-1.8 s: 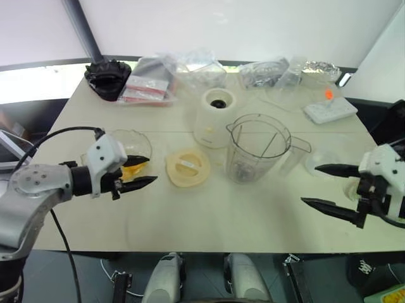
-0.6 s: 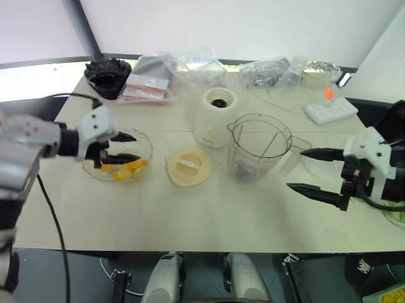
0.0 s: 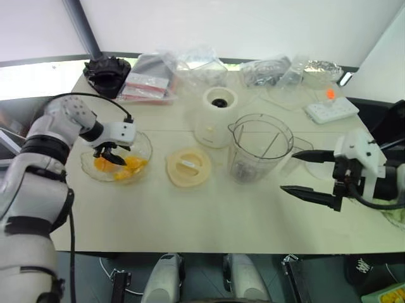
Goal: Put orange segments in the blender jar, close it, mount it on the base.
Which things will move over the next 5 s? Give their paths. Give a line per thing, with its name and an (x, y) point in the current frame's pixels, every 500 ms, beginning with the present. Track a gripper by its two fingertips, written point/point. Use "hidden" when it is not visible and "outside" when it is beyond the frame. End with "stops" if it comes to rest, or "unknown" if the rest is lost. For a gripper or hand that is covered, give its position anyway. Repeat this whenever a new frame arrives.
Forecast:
orange segment: (134, 164) (136, 163) (136, 163) (136, 163) (136, 163) (136, 162) (147, 129) (159, 95) (234, 70) (280, 99) (262, 154)
clear blender jar: (261, 148) (265, 149) (265, 149) (265, 149) (263, 148) (263, 148) (266, 149) (269, 150) stops
cream blender lid: (188, 167) (191, 167) (191, 167) (191, 167) (191, 167) (191, 167) (193, 166) stops
translucent measuring cup: (332, 157) (335, 158) (335, 158) (335, 158) (334, 158) (334, 158) (337, 160) (339, 161) stops
left gripper: (127, 165)/(131, 150) (127, 170)/(130, 154) (134, 167)/(137, 152) (140, 167)/(142, 153) (138, 169)/(142, 155) (139, 164)/(140, 158) (153, 130)/(153, 125) (167, 96)/(165, 91) (245, 71)/(243, 63) (290, 104)/(287, 90) (291, 132)/(288, 107)
right gripper: (280, 187)/(291, 156) (278, 189)/(289, 158) (277, 191)/(288, 160) (276, 191)/(287, 160) (275, 193)/(287, 162) (275, 192)/(287, 160) (274, 192)/(287, 161) (274, 191)/(287, 161) (278, 197)/(296, 169) (288, 211)/(314, 187) (294, 218)/(325, 195)

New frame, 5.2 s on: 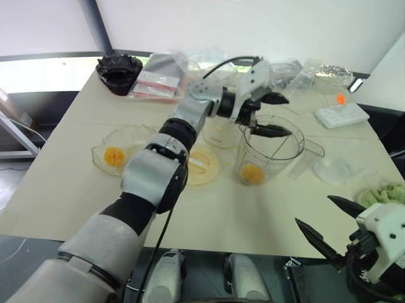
orange segment: (252, 174) (250, 173) (249, 173) (247, 172) stops
clear blender jar: (270, 150) (268, 150) (266, 149) (263, 149) (259, 148) stops
cream blender lid: (196, 166) (195, 166) (193, 166) (192, 167) stops
translucent measuring cup: (340, 162) (338, 161) (336, 160) (333, 158) (329, 156) (328, 155) (327, 154) (327, 154) (328, 154) (330, 155) (332, 156)
left gripper: (293, 133)/(290, 102) (271, 139)/(265, 109) (237, 157)/(228, 129) (203, 175)/(192, 150) (211, 177)/(198, 150) (211, 178)/(200, 151) (214, 180)/(203, 152) (213, 180)/(202, 152) stops
right gripper: (295, 218)/(327, 196) (312, 209)/(341, 194) (331, 196)/(357, 188) (350, 182)/(374, 183) (351, 174)/(375, 174) (348, 168)/(374, 167) (348, 160)/(374, 159) (348, 159)/(374, 158) (353, 157)/(376, 156) (356, 155)/(373, 154) (362, 153)/(367, 153)

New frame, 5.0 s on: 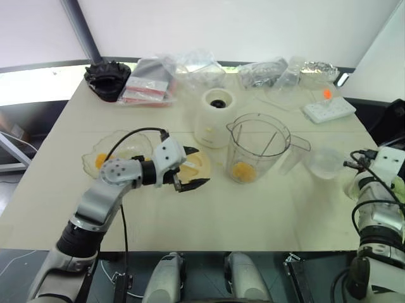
translucent measuring cup: (332, 156) (333, 156) (332, 155) (329, 152) (330, 146) (331, 140) (336, 119) (342, 95) (339, 92) (324, 96) (317, 99)
left gripper: (211, 179)/(199, 150) (211, 179)/(199, 150) (211, 179)/(200, 150) (210, 178)/(199, 149) (210, 177)/(199, 149) (210, 176)/(198, 148) (210, 171)/(197, 144) (211, 165)/(197, 139) (213, 163)/(200, 137) (216, 160)/(203, 134) (216, 160)/(203, 134)
right gripper: (362, 153)/(367, 153) (363, 152)/(368, 151) (362, 153)/(366, 152) (358, 151)/(363, 150) (359, 145)/(364, 145) (360, 139)/(365, 139) (368, 112)/(374, 112) (379, 80)/(385, 80) (378, 70)/(385, 68) (358, 72)/(366, 67) (348, 73)/(356, 67)

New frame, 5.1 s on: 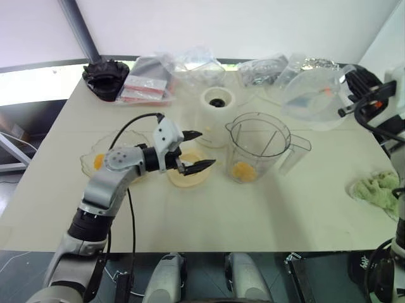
clear blender jar: (259, 147) (259, 147) (259, 147) (259, 147) (258, 147) (256, 147) (254, 147) (251, 147) (254, 147) (257, 148) (261, 148)
translucent measuring cup: (315, 99) (308, 102) (310, 105) (329, 99) (330, 121) (331, 144) (330, 154) (327, 155) (329, 157) (332, 158) (336, 160)
left gripper: (216, 160)/(203, 134) (216, 161)/(203, 134) (216, 162)/(203, 135) (216, 162)/(203, 135) (213, 163)/(200, 136) (209, 164)/(197, 137) (209, 166)/(196, 138) (211, 168)/(198, 140) (213, 170)/(200, 142) (210, 166)/(200, 139) (192, 159)/(190, 134)
right gripper: (346, 73)/(354, 67) (335, 78)/(343, 73) (338, 81)/(346, 76) (362, 80)/(370, 77) (360, 109)/(367, 108) (358, 139)/(364, 138) (354, 155)/(365, 156) (346, 163)/(371, 166) (350, 174)/(376, 180) (325, 192)/(352, 191) (282, 196)/(302, 183)

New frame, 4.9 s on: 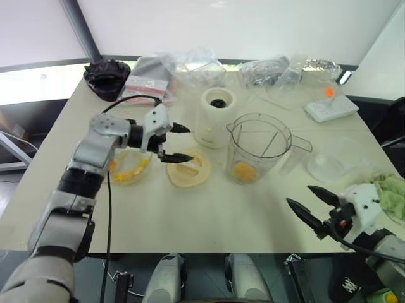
orange segment: (244, 172) (246, 173) (247, 173) (248, 172) (248, 173) (249, 172) (248, 172) (248, 172) (244, 174) (236, 178) (236, 179)
clear blender jar: (260, 148) (263, 149) (265, 149) (266, 149) (265, 150) (266, 149) (265, 149) (265, 149) (257, 151) (248, 154) (249, 156)
cream blender lid: (189, 169) (190, 167) (191, 167) (192, 167) (192, 169) (193, 167) (193, 151) (196, 136) (211, 110) (250, 122) (254, 133)
left gripper: (194, 158)/(191, 131) (183, 162)/(188, 145) (186, 168)/(192, 151) (190, 173)/(197, 157) (191, 168)/(194, 162) (194, 167)/(195, 161) (193, 154)/(194, 146) (194, 138)/(195, 129) (208, 113)/(209, 102) (247, 126)/(251, 115) (250, 136)/(255, 124)
right gripper: (286, 198)/(307, 186) (266, 189)/(285, 173) (268, 197)/(287, 181) (270, 205)/(289, 190) (274, 203)/(295, 190) (282, 183)/(307, 173) (283, 164)/(308, 159) (289, 157)/(308, 153) (285, 152)/(294, 151) (276, 153)/(286, 152) (276, 154)/(286, 154)

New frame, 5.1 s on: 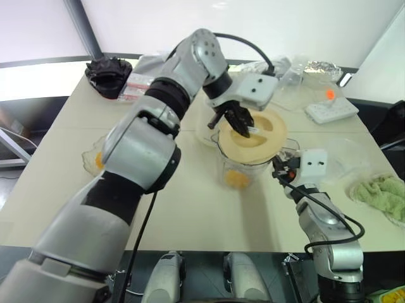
orange segment: (237, 179) (237, 181) (239, 184) (242, 184) (243, 183) (244, 183) (243, 182) (241, 178) (236, 173) (234, 135) (229, 94)
clear blender jar: (249, 156) (250, 158) (251, 162) (254, 161) (256, 159) (256, 158) (254, 156) (250, 152) (244, 147) (243, 106) (237, 62)
cream blender lid: (252, 135) (252, 141) (250, 151) (254, 148) (255, 146) (256, 144) (253, 143) (247, 139) (242, 133) (241, 83) (236, 28)
translucent measuring cup: (338, 161) (337, 162) (339, 166) (342, 168) (343, 168) (344, 169) (344, 168) (343, 164) (336, 158) stops
left gripper: (249, 138)/(254, 126) (249, 143)/(255, 133) (247, 152)/(253, 143) (251, 150)/(256, 140) (255, 147)/(257, 138) (256, 145)/(258, 137) (258, 142)/(257, 131) (265, 118)/(254, 106) (221, 83)/(204, 69) (196, 109)/(177, 98) (188, 126)/(166, 116)
right gripper: (277, 155)/(286, 154) (277, 158)/(287, 157) (280, 163)/(288, 162) (282, 162)/(290, 162) (283, 160)/(291, 159) (284, 158)/(291, 157) (282, 155)/(290, 155) (278, 150)/(288, 149) (273, 144)/(283, 143) (273, 100)/(282, 99) (269, 52)/(277, 51)

